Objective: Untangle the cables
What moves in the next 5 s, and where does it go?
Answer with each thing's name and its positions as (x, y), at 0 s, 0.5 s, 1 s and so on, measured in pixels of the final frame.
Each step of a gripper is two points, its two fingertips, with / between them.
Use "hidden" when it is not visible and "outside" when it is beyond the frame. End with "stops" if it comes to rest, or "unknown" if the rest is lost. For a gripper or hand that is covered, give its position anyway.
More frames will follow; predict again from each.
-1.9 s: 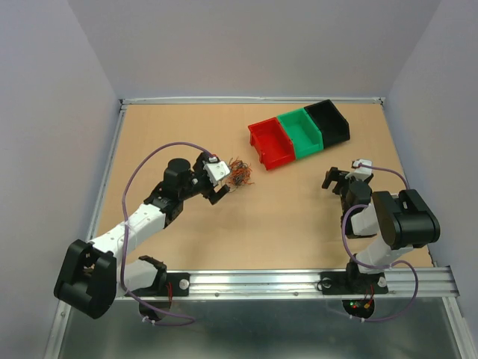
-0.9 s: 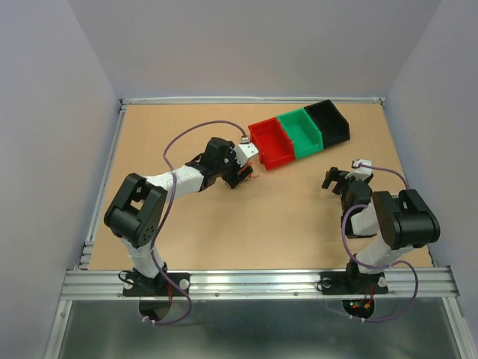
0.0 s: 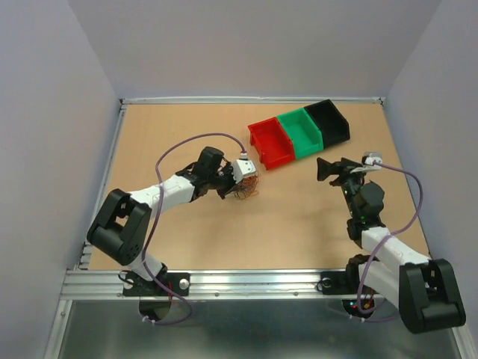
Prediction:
tangled bundle of thin cables: (245, 185) (248, 194) (252, 203) (249, 199) (246, 182) (250, 200) (249, 202) (256, 195) (261, 194) (258, 182) (232, 160)
long orange cable: (246, 185) (250, 195) (253, 204) (250, 200) (246, 182) (252, 200) (251, 202) (258, 196) (266, 195) (276, 185) (272, 172)
robot's left gripper: (239, 189)/(239, 189) (244, 203)/(244, 203) (244, 209)/(244, 209) (244, 208)/(244, 208) (236, 191)/(236, 191) (240, 206)/(240, 206) (241, 211)/(241, 211) (240, 196)/(240, 196) (240, 194)/(240, 194) (226, 176)/(226, 176) (194, 150)/(194, 150)
robot's right gripper: (318, 157)/(340, 158) (293, 188)/(304, 187) (264, 203)/(273, 199) (257, 200)/(257, 200) (278, 188)/(286, 185) (263, 206)/(278, 199) (251, 206)/(258, 201) (264, 196)/(264, 196) (289, 191)/(289, 191) (318, 187)/(318, 187) (325, 187)/(325, 187)

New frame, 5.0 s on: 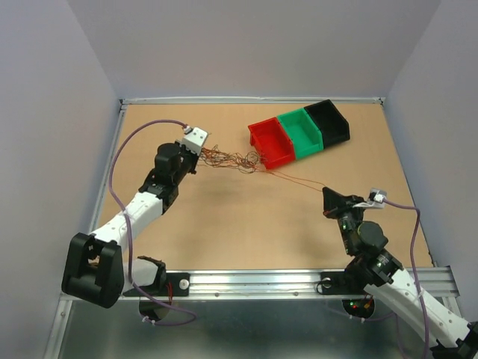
tangled bundle of thin cables: (232, 160) (203, 152) (214, 161) (219, 172) (218, 175) (212, 169) (200, 159) (190, 151) (181, 152) (167, 158) (192, 173)
long orange cable: (272, 172) (260, 172) (252, 191) (249, 200) (246, 204) (243, 198) (244, 183) (253, 174) (261, 173) (259, 177) (270, 189)
robot's left gripper: (194, 150)/(194, 150) (163, 138)/(163, 138) (192, 149)/(192, 149) (201, 161)/(201, 161) (201, 165)/(201, 165) (195, 156)/(195, 156) (176, 132)/(176, 132) (144, 136)/(144, 136) (145, 137)/(145, 137) (124, 145)/(124, 145) (141, 140)/(156, 141)
robot's right gripper: (326, 187)/(326, 187) (327, 187)/(327, 187) (306, 193)/(319, 192) (273, 211)/(288, 204) (242, 206)/(253, 192) (231, 213)/(239, 197) (241, 200)/(241, 200) (307, 182)/(307, 182) (331, 185)/(331, 185) (332, 189)/(332, 189) (330, 189)/(330, 189)

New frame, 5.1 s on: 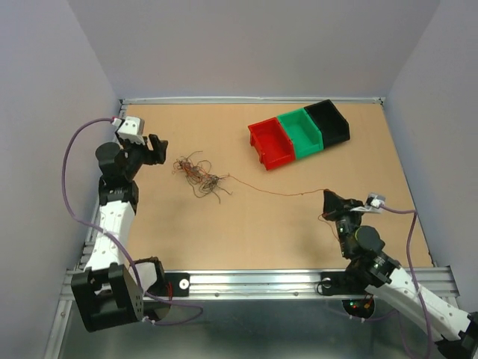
tangled bundle of thin cables: (199, 177) (209, 180) (215, 180) (242, 178) (280, 204) (325, 242) (305, 235) (263, 218) (263, 218) (251, 199) (222, 167)
long orange cable: (273, 192) (261, 175) (272, 146) (291, 133) (356, 146) (325, 142) (264, 126) (220, 118) (220, 118) (245, 133) (255, 147)
robot's left gripper: (146, 137)/(166, 141) (200, 139)/(215, 156) (235, 147)/(243, 166) (238, 155)/(240, 158) (221, 145)/(225, 150) (235, 154)/(243, 173) (237, 161)/(245, 186) (239, 162)/(246, 189) (244, 159)/(250, 177) (239, 155)/(239, 155) (228, 86)/(228, 86)
robot's right gripper: (324, 189)/(324, 189) (280, 150)/(280, 150) (282, 119)/(282, 119) (287, 86)/(287, 86) (383, 73)/(383, 73) (319, 63)/(319, 63) (236, 44)/(236, 44) (192, 52)/(192, 52) (195, 48)/(195, 48) (254, 84)/(254, 84) (294, 159)/(294, 159)

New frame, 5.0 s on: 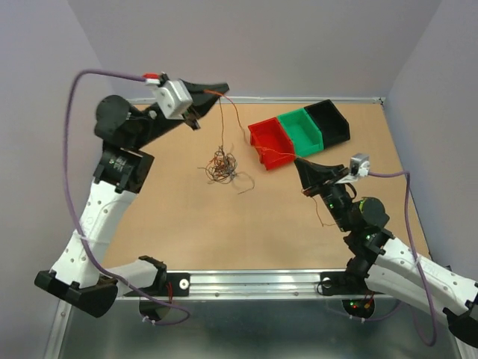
tangled bundle of thin cables: (222, 167) (224, 163) (227, 159) (214, 162) (219, 144) (224, 103) (206, 176) (212, 169) (229, 184) (231, 200) (231, 202)
long orange cable: (255, 147) (253, 146) (251, 144) (246, 129) (252, 144) (252, 147) (244, 146) (246, 169) (252, 192) (252, 200) (252, 199)
robot's left gripper: (228, 86)/(228, 86) (237, 103)/(237, 103) (231, 94)/(231, 94) (200, 45)/(200, 45) (217, 73)/(217, 73) (210, 60)/(210, 60) (194, 48)/(194, 48) (221, 108)/(221, 108) (229, 148)/(229, 148) (232, 152)/(232, 152) (235, 156)/(235, 156)
robot's right gripper: (294, 159)/(294, 159) (281, 172)/(281, 172) (281, 173)/(281, 173) (281, 171)/(281, 171) (281, 172)/(281, 172) (278, 174)/(278, 174) (275, 174)/(275, 174) (270, 185)/(273, 183) (259, 203)/(272, 190) (238, 183)/(250, 164) (218, 181)/(222, 168)

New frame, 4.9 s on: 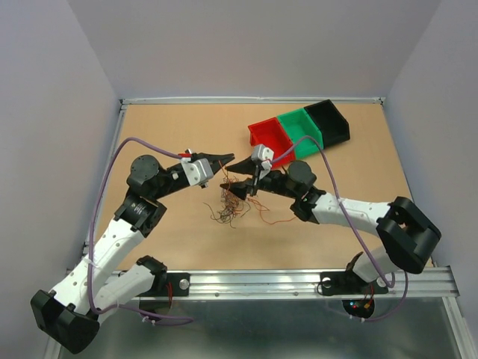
tangled bundle of thin cables: (231, 202) (229, 199) (215, 191) (216, 193) (221, 191) stops
long orange cable: (252, 199) (249, 196) (237, 182) (190, 151) (198, 178) (213, 202) (218, 210) (219, 212) stops
robot's left gripper: (235, 156)/(235, 156) (230, 146)/(230, 146) (229, 110)/(229, 110) (177, 55)/(177, 55) (214, 93)/(214, 93) (229, 142)/(229, 142) (237, 155)/(237, 155) (241, 160)/(241, 160) (239, 158)/(239, 158) (242, 162)/(242, 162) (245, 164)/(245, 164)
robot's right gripper: (219, 182)/(224, 167) (212, 171)/(212, 171) (205, 160)/(205, 160) (212, 193)/(212, 193) (223, 202)/(230, 185) (235, 205)/(244, 181) (230, 209)/(236, 185) (217, 202)/(222, 179) (224, 205)/(231, 183) (228, 203)/(238, 182) (225, 202)/(233, 183)

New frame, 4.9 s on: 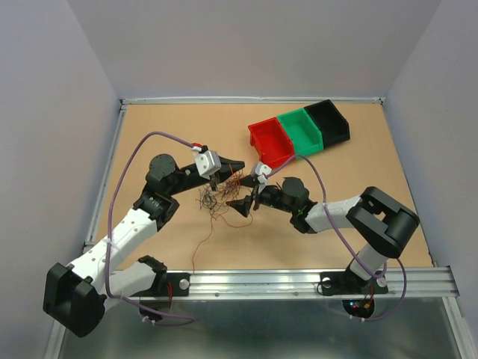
long orange cable: (221, 213) (222, 214) (222, 214) (223, 213) (226, 212) (238, 209) (246, 202) (248, 197) (243, 181) (248, 165) (265, 125)
robot's left gripper: (245, 164)/(245, 164) (241, 163)/(241, 163) (241, 163)/(241, 163) (242, 164)/(242, 164) (233, 153)/(233, 153) (246, 154)/(246, 154) (238, 142)/(243, 147) (235, 138)/(242, 144) (230, 138)/(237, 144) (230, 137)/(240, 148) (222, 135)/(237, 152)
robot's right gripper: (225, 202)/(233, 183) (227, 202)/(235, 182) (228, 206)/(235, 186) (222, 205)/(225, 191) (224, 200)/(224, 200) (239, 192)/(239, 192) (243, 180)/(243, 180) (247, 165)/(247, 165) (242, 123)/(242, 123) (253, 111)/(253, 111) (265, 86)/(265, 86)

